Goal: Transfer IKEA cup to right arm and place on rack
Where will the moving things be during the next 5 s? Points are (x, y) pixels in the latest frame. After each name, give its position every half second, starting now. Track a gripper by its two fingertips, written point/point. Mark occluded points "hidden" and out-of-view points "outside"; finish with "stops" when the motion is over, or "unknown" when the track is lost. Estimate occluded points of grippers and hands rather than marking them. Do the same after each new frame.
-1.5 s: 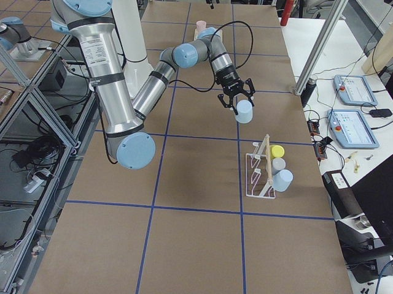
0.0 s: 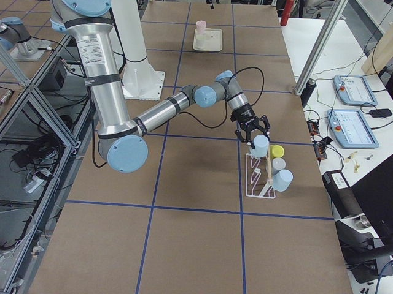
light blue cup: (260, 146) (259, 147) (259, 149) (259, 150) (258, 152) (258, 156) (258, 159) (257, 161) (254, 162) stops
robot's right gripper: (255, 149)/(268, 142) (257, 151)/(270, 144) (256, 151)/(269, 144) (254, 153)/(268, 146) (253, 155)/(266, 148) (252, 158)/(265, 151) (250, 159)/(262, 152) (247, 158)/(264, 149) (242, 140)/(259, 132) (226, 110)/(243, 105) (209, 80)/(223, 81)

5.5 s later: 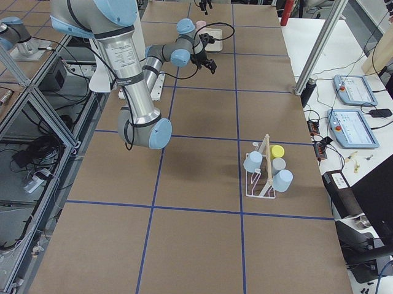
pink cup: (201, 28) (201, 28) (201, 28) (201, 28) (201, 28) (202, 27) (204, 24) (206, 20) (206, 22) (205, 24) (204, 26)
robot's left gripper: (212, 10)/(207, 16) (208, 17)/(203, 22) (206, 21)/(204, 24) (206, 22)/(204, 24) (205, 22)/(204, 24) (205, 23)/(205, 24) (206, 23)/(206, 23) (209, 15)/(209, 16) (209, 9)/(209, 9) (209, 8)/(209, 8) (207, 23)/(207, 23)
robot's right gripper: (201, 69)/(213, 73) (200, 69)/(212, 73) (200, 69)/(212, 73) (200, 70)/(212, 74) (200, 70)/(212, 74) (200, 70)/(212, 74) (200, 69)/(212, 73) (200, 67)/(212, 71) (200, 65)/(212, 69) (195, 61)/(207, 66) (192, 60)/(204, 64)

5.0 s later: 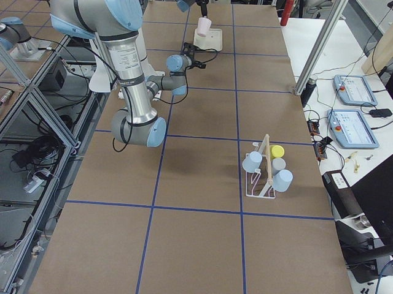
pink cup: (204, 26) (201, 34) (198, 42) (196, 47) (196, 49) (196, 50) (196, 51) (196, 51) (200, 55) (208, 64) (215, 76)
robot's left gripper: (207, 24)/(207, 24) (205, 37)/(205, 37) (201, 44)/(201, 44) (198, 46)/(198, 46) (199, 48)/(199, 48) (198, 48)/(198, 48) (198, 48)/(198, 48) (199, 49)/(199, 47) (202, 45)/(201, 41) (207, 32)/(205, 31) (208, 21)/(203, 22)
robot's right gripper: (192, 60)/(204, 64) (189, 57)/(201, 61) (188, 55)/(201, 59) (188, 55)/(201, 59) (188, 54)/(201, 58) (189, 54)/(200, 58) (190, 54)/(199, 57) (191, 55)/(200, 58) (192, 57)/(201, 60) (203, 68)/(212, 71) (208, 76)/(218, 77)

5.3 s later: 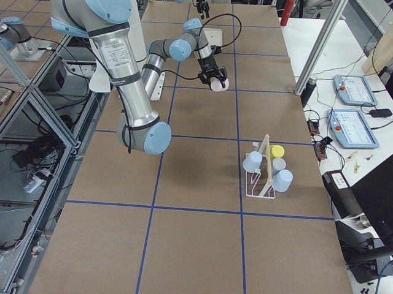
pink cup: (219, 85) (227, 95) (234, 105) (242, 115) (251, 124) (254, 130) (256, 135) (257, 140) (258, 142) (257, 143) (255, 146)
robot's right gripper: (213, 89)/(224, 88) (222, 104)/(235, 99) (230, 113)/(243, 107) (239, 117)/(251, 111) (249, 126)/(261, 119) (253, 137)/(265, 130) (254, 139)/(265, 133) (255, 144)/(266, 138) (255, 147)/(266, 141) (255, 147)/(266, 141) (252, 144)/(267, 134)

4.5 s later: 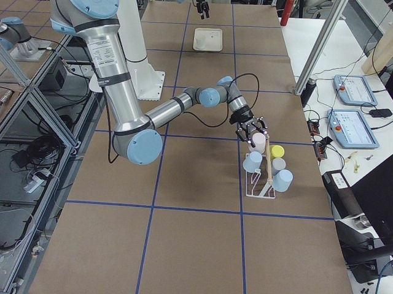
pink cup: (257, 143) (255, 146) (253, 149) stops
robot's left gripper: (208, 19)/(203, 20) (208, 19)/(203, 20) (209, 19)/(204, 20) (209, 23)/(205, 26) (207, 28)/(202, 32) (205, 32)/(202, 36) (204, 37)/(202, 38) (203, 37)/(203, 37) (206, 32)/(206, 32) (207, 32)/(207, 32) (204, 38)/(204, 38)
robot's right gripper: (255, 147)/(266, 141) (252, 144)/(267, 135) (243, 129)/(259, 121) (233, 114)/(249, 109) (219, 89)/(234, 92) (213, 81)/(226, 86) (212, 81)/(224, 86) (211, 81)/(224, 86) (207, 78)/(220, 83) (200, 74)/(213, 78) (196, 72)/(209, 75)

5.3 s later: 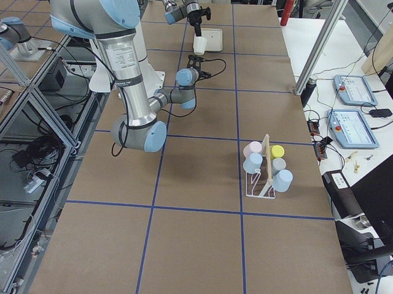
cream white cup: (200, 45) (198, 50) (197, 55) (198, 58) (198, 59) (198, 59) (199, 61) (202, 64) (206, 68) (214, 78) (221, 89)
robot's left gripper: (202, 44)/(202, 44) (201, 50)/(201, 50) (198, 54)/(199, 54) (199, 57)/(199, 57) (199, 59)/(199, 59) (199, 59)/(199, 59) (199, 59)/(199, 59) (199, 60)/(199, 56) (203, 53)/(202, 51) (207, 38)/(205, 40) (215, 18)/(212, 24)
robot's right gripper: (195, 71)/(208, 74) (192, 66)/(205, 69) (191, 65)/(204, 68) (191, 65)/(204, 68) (191, 64)/(203, 66) (191, 64)/(203, 67) (192, 64)/(202, 67) (193, 65)/(203, 67) (204, 73)/(214, 75) (220, 83)/(230, 84) (220, 89)/(232, 88)

